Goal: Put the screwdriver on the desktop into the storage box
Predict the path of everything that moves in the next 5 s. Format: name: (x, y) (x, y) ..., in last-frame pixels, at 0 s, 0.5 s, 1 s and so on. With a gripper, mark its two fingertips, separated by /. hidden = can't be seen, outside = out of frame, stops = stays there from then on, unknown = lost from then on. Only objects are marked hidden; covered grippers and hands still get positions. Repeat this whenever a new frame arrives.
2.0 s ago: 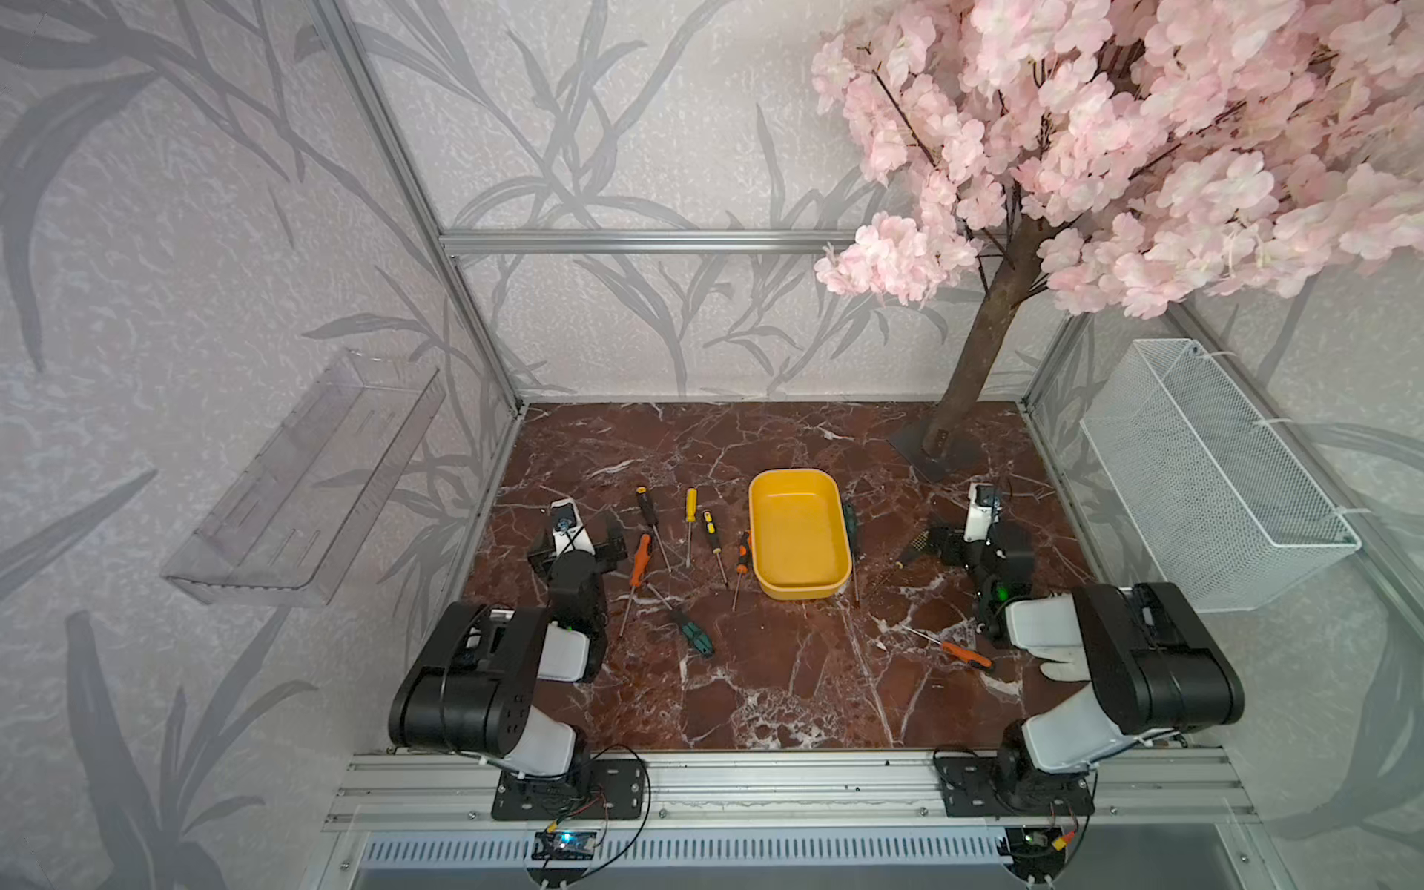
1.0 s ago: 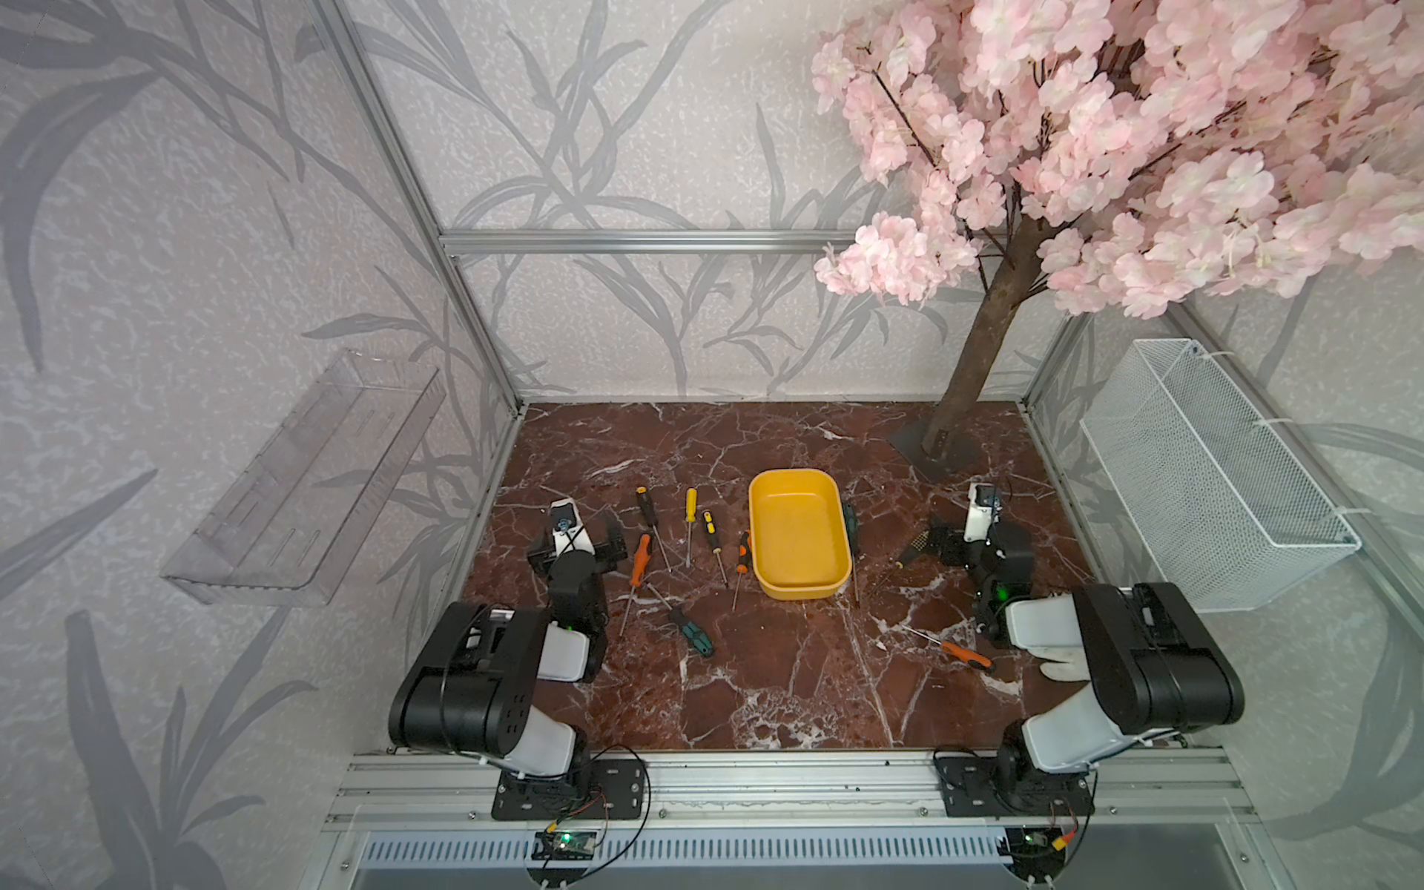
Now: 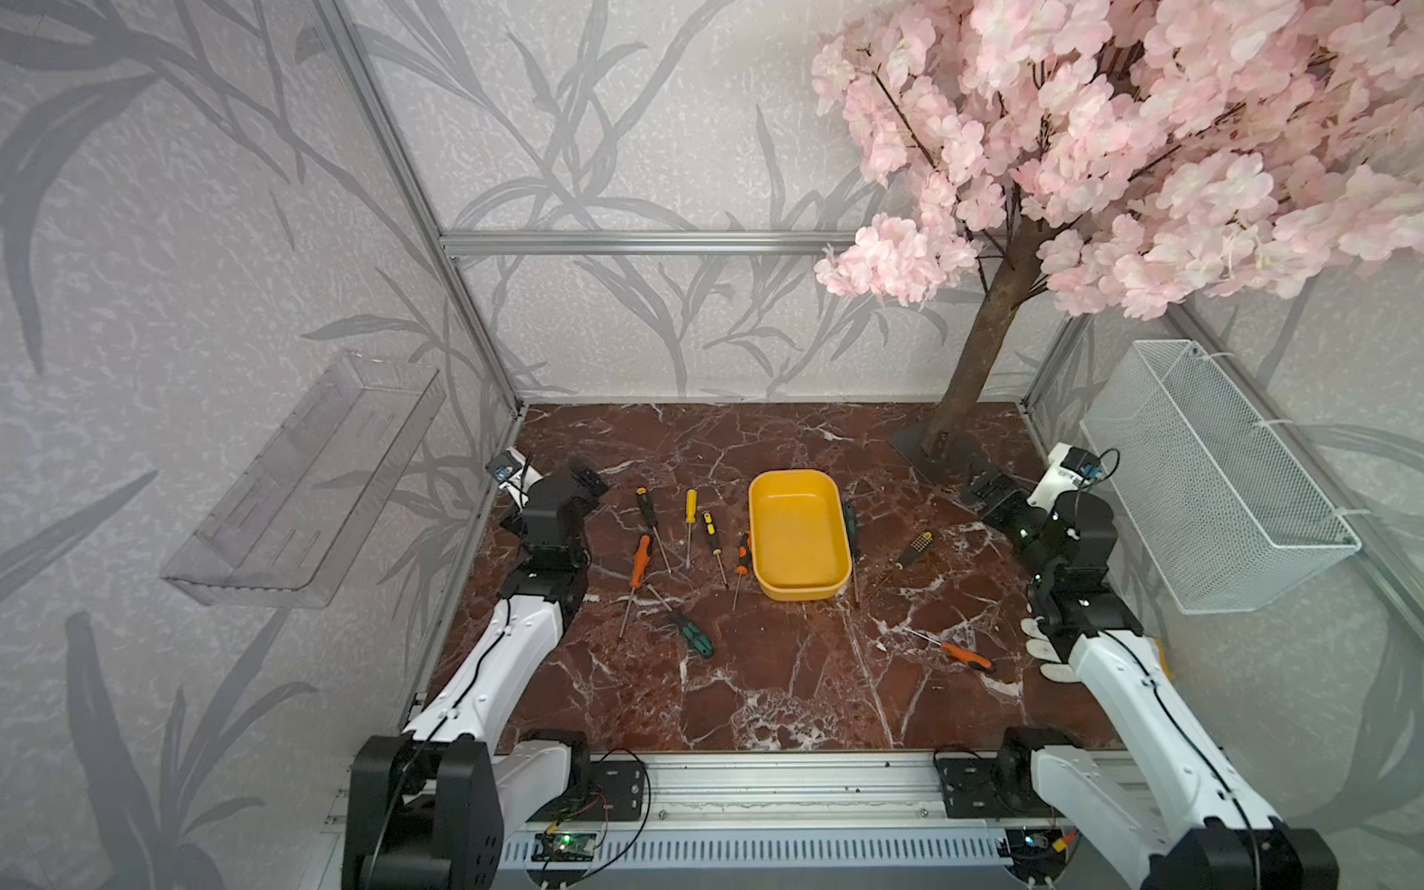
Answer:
orange screwdriver: (955, 650) (955, 650) (955, 650) (955, 650) (952, 650) (943, 651) (939, 650) (937, 642) (919, 594) (846, 527) (794, 521)
robot's left gripper: (527, 493)/(575, 455) (601, 506)/(648, 479) (645, 535)/(694, 513) (652, 550)/(701, 528) (654, 553)/(702, 531) (653, 559)/(702, 535) (651, 561)/(700, 536) (650, 563)/(698, 538) (644, 565)/(694, 540) (632, 567)/(681, 540) (621, 571)/(669, 542)
robot's right gripper: (971, 457)/(1012, 483) (955, 496)/(986, 526) (964, 573)/(996, 610) (963, 629)/(989, 665) (959, 637)/(980, 671) (956, 636)/(975, 668) (955, 641)/(968, 662) (951, 635)/(960, 651) (930, 573)/(942, 586) (847, 505)/(860, 511) (791, 494)/(805, 496)

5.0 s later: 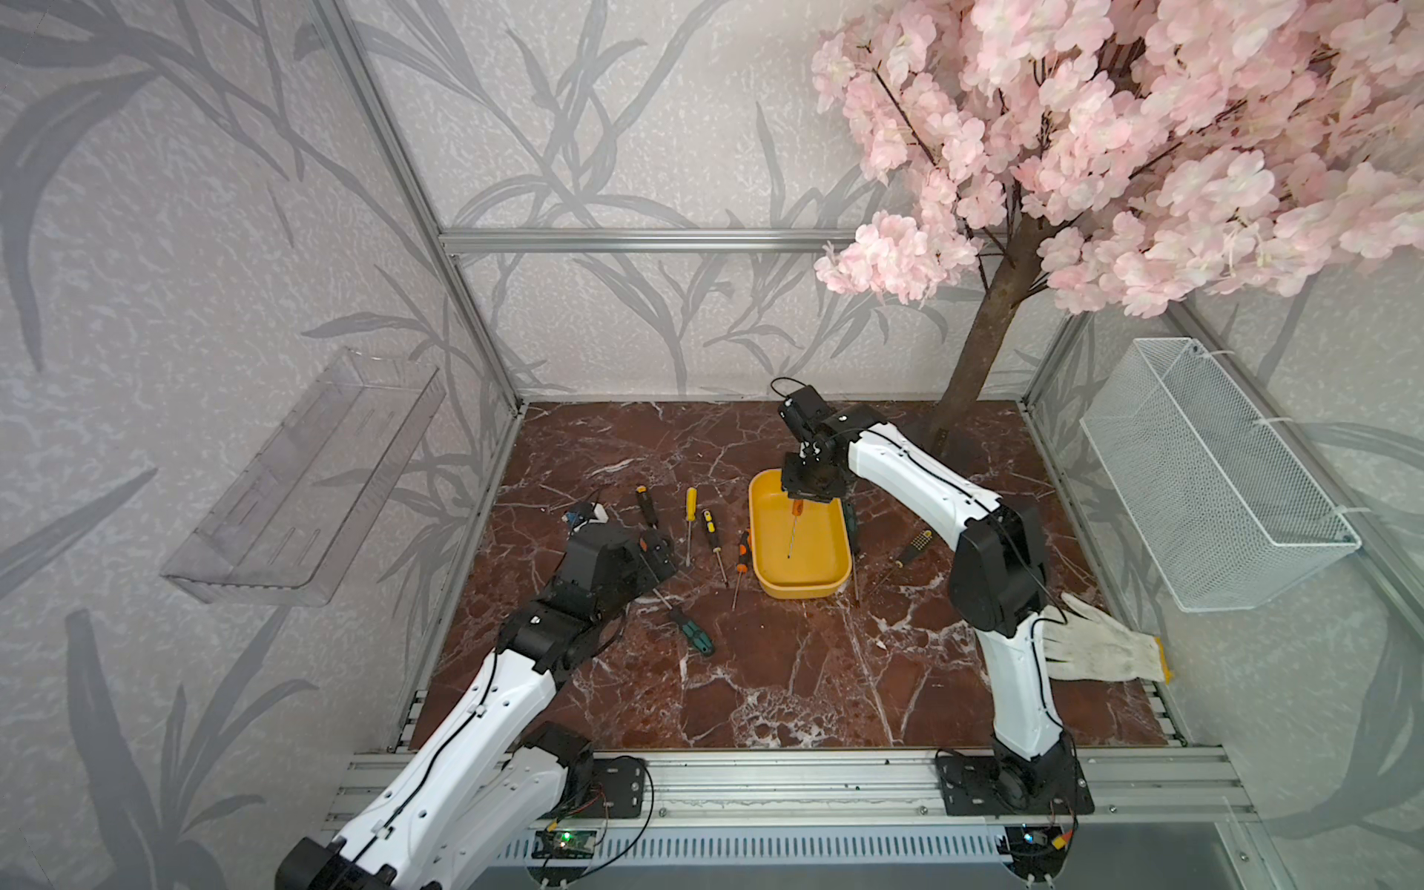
orange screwdriver: (794, 521) (786, 530) (777, 540) stops
robot's left gripper: (621, 571)/(669, 542) (618, 575)/(667, 545) (617, 579)/(665, 548) (618, 580)/(666, 549) (635, 577)/(682, 550) (672, 570)/(720, 549) (740, 570)/(790, 561) (768, 580)/(821, 576) (762, 575)/(816, 572) (755, 578)/(809, 573) (732, 572)/(785, 563)
robot's right gripper: (791, 494)/(805, 496) (763, 516)/(777, 516) (762, 524)/(775, 523) (757, 526)/(776, 525) (763, 520)/(785, 519) (817, 513)/(842, 517) (890, 524)/(914, 535) (906, 537)/(929, 550) (901, 549)/(922, 561) (905, 552)/(920, 561) (910, 540)/(924, 547)

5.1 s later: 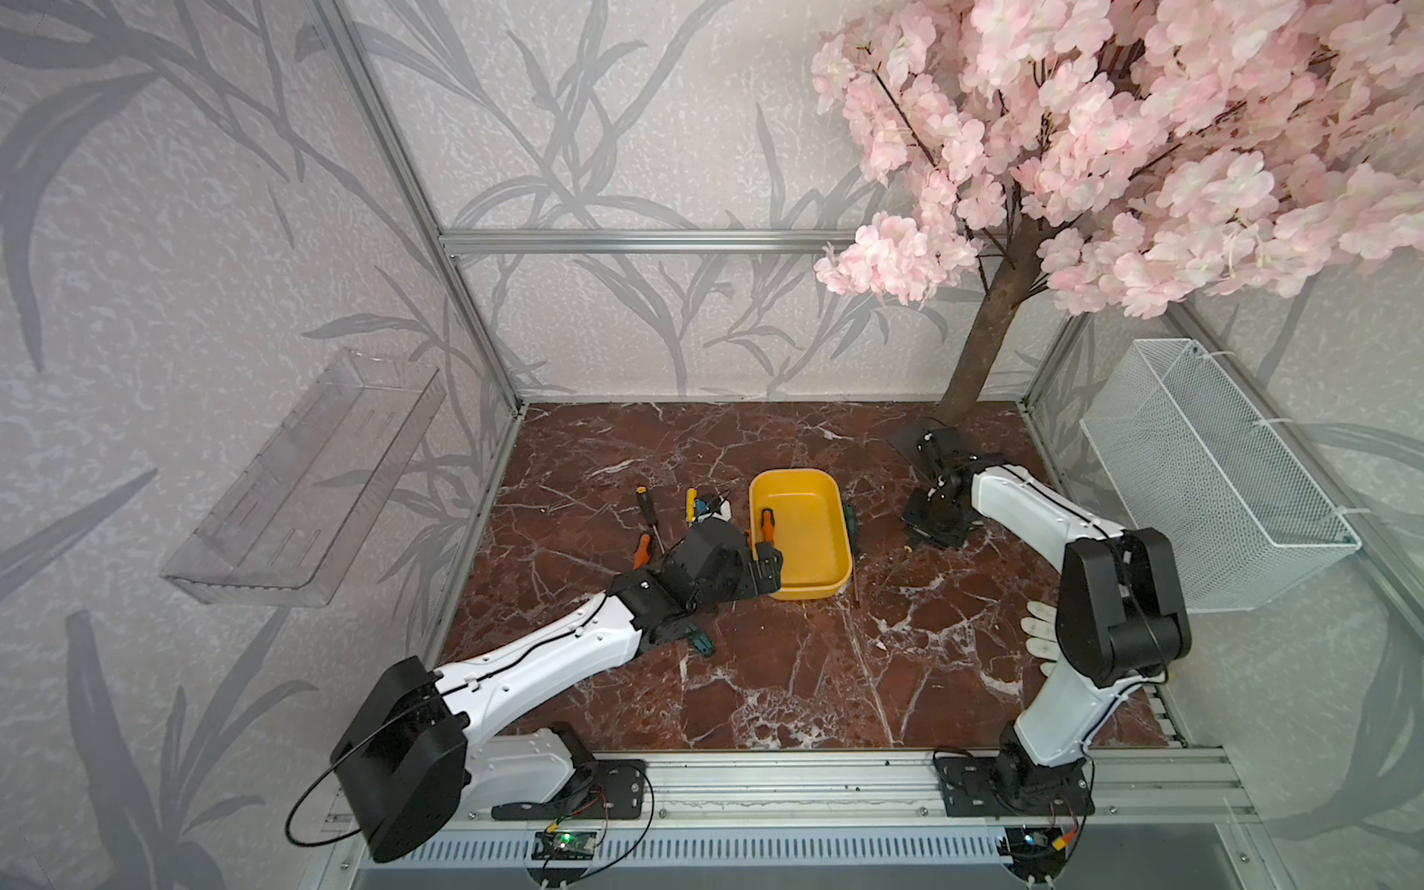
black and yellow screwdriver: (906, 550) (872, 512) (819, 518) (805, 524) (794, 538) (791, 543) stops
robot's left gripper: (726, 568)/(779, 558) (682, 565)/(733, 546) (667, 573)/(717, 551) (664, 576)/(713, 554) (658, 581)/(708, 557) (655, 581)/(704, 557) (653, 584)/(702, 560) (652, 584)/(702, 560) (663, 585)/(712, 562) (684, 579)/(733, 560) (725, 579)/(776, 566)
robot's right gripper: (909, 534)/(923, 541) (874, 488)/(889, 492) (815, 489)/(830, 490) (798, 491)/(813, 490) (783, 513)/(797, 512) (782, 524)/(796, 522) (776, 523)/(792, 521) (771, 525)/(795, 521) (778, 512)/(805, 509) (818, 506)/(845, 507) (860, 522)/(886, 528)

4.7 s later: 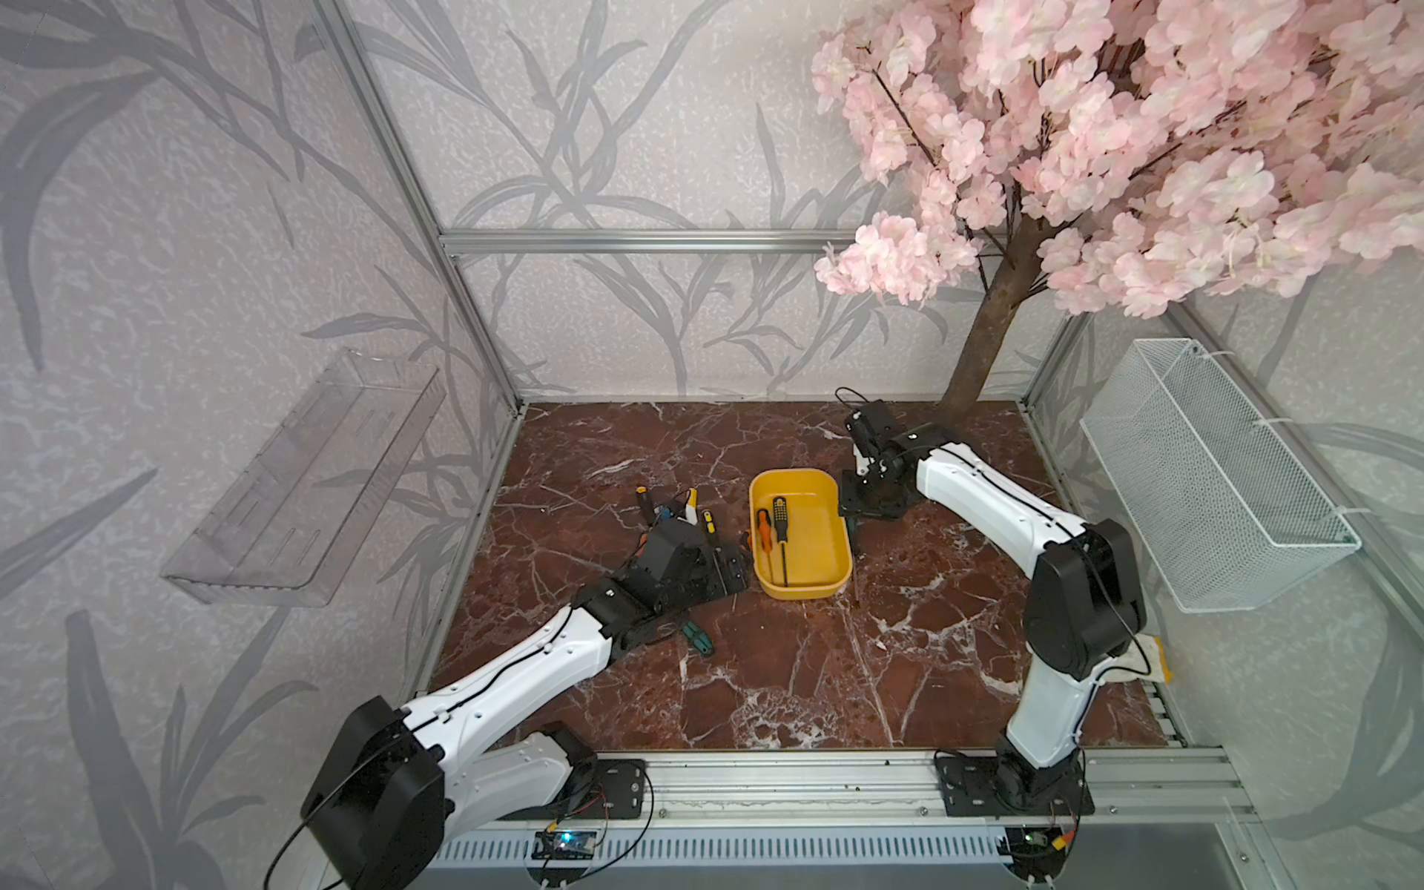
green and black screwdriver: (852, 547) (852, 547) (852, 547) (852, 548) (852, 550) (861, 550) (857, 527) (819, 516) (804, 529) (797, 534) (793, 536)
robot's left gripper: (702, 577)/(752, 560) (728, 581)/(779, 569) (726, 579)/(777, 567) (725, 579)/(776, 567) (717, 578)/(769, 565) (699, 572)/(750, 555) (678, 580)/(728, 559) (673, 584)/(722, 563) stops
robot's right gripper: (839, 510)/(866, 513) (857, 524)/(881, 530) (846, 538)/(868, 544) (840, 540)/(859, 544) (843, 540)/(857, 543) (852, 542)/(867, 544) (845, 510)/(860, 512) (807, 490)/(821, 492) (793, 511)/(807, 513) (790, 519)/(803, 521) (783, 522)/(797, 524)

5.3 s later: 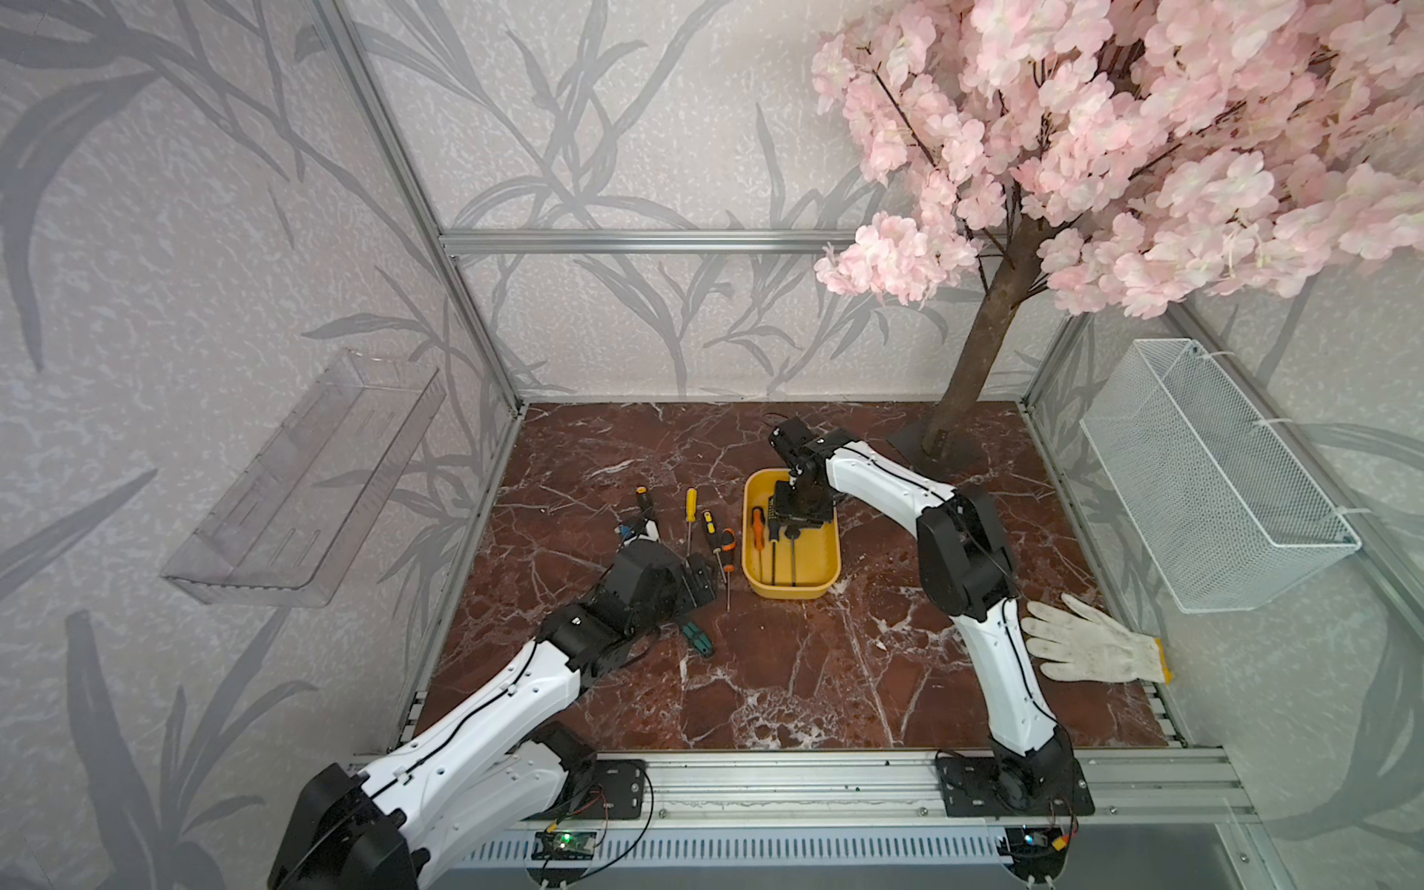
long orange screwdriver: hidden hidden hidden hidden (636, 581) (636, 581) (636, 582) (636, 585) (636, 584) (636, 583) (659, 548)
robot's left gripper: (665, 589)/(714, 567) (665, 591)/(714, 569) (663, 594)/(711, 573) (662, 569)/(702, 551) (630, 553)/(660, 538) (623, 570)/(648, 558) (627, 568)/(648, 558) (628, 569)/(648, 560) (630, 569)/(648, 561) (631, 566)/(642, 562) (629, 533)/(641, 529)
robot's right gripper: (781, 523)/(797, 525) (776, 521)/(795, 523) (781, 508)/(801, 509) (805, 522)/(825, 523) (829, 542)/(850, 543) (854, 577)/(875, 579) stops

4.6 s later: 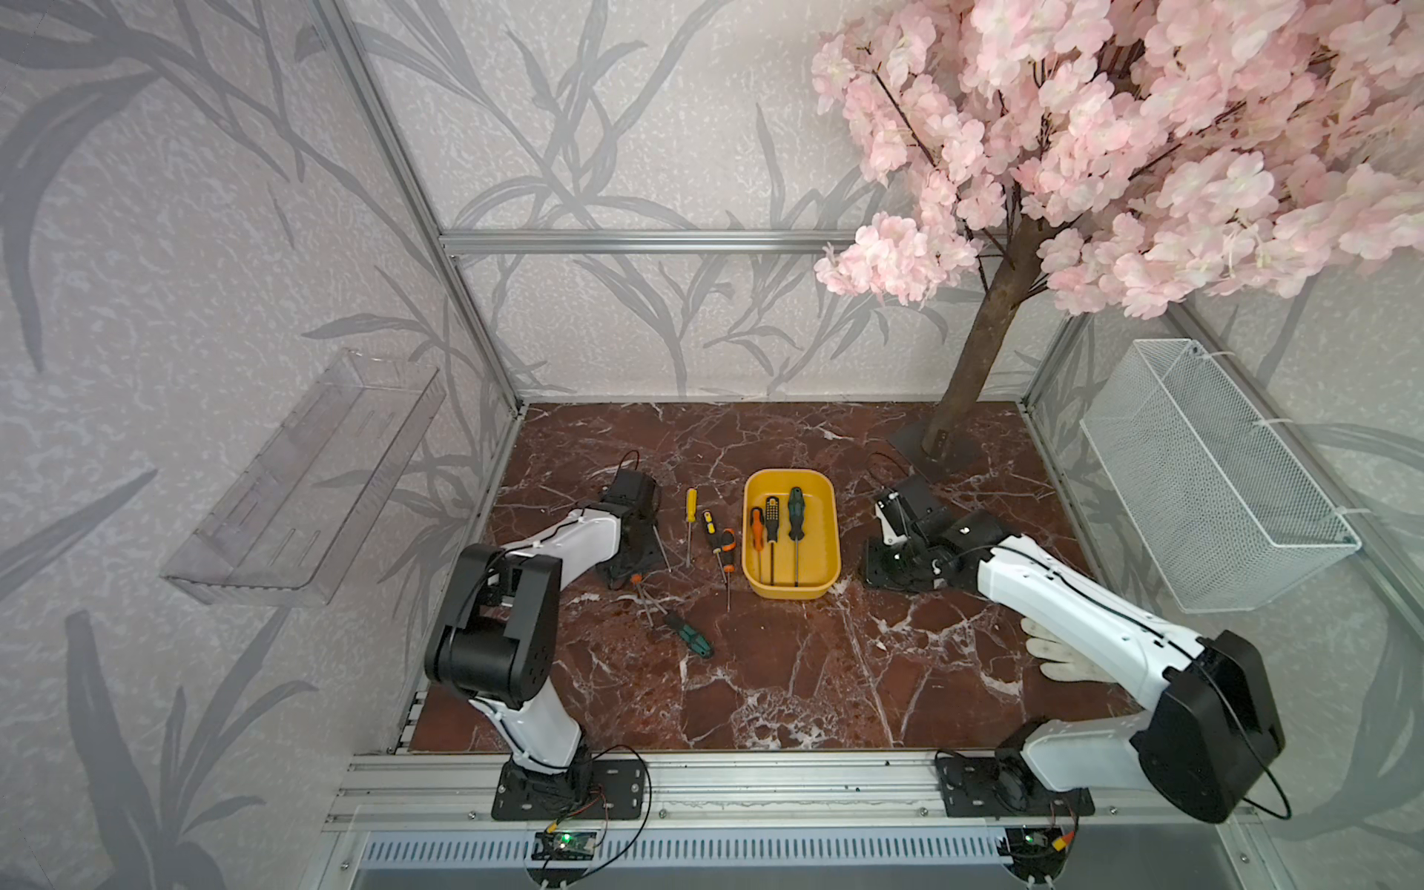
long orange screwdriver: (636, 583) (668, 535) (723, 523) (783, 521) (782, 530) stops
robot's left gripper: (626, 567)/(637, 563) (646, 518)/(657, 515) (766, 479)/(777, 478) (788, 497)/(799, 496) (782, 506)/(792, 506) (776, 509)/(799, 509) (766, 491)/(792, 490) (713, 510)/(745, 506) (634, 504)/(674, 488) (631, 515)/(663, 499) (635, 516)/(661, 504)
robot's right gripper: (857, 573)/(878, 577) (860, 571)/(881, 575) (872, 577)/(894, 581) (884, 578)/(906, 583) (884, 580)/(906, 585) (886, 581)/(907, 586) (880, 583)/(905, 589) (859, 571)/(883, 576) stops

